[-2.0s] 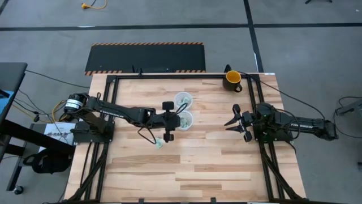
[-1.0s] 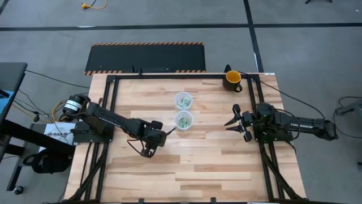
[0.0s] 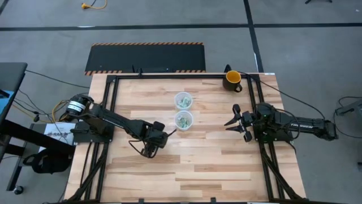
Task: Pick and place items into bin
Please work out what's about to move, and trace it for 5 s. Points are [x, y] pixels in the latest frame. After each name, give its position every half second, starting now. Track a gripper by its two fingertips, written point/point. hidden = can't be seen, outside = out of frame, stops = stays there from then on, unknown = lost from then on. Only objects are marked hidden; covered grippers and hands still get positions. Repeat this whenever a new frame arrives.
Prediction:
robot's left gripper: [161, 140]/[158, 147] [161, 143]/[158, 150] [161, 144]/[159, 149] [161, 146]/[160, 147] [165, 143]/[165, 143] [178, 130]/[178, 130] [186, 123]/[186, 123] [187, 118]/[187, 119] [187, 118]/[187, 119] [188, 116]/[187, 120] [181, 107]/[180, 111]

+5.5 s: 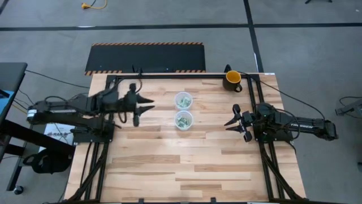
robot's left gripper: [153, 101]/[154, 105] [141, 106]/[142, 110] [139, 109]/[140, 112] stops

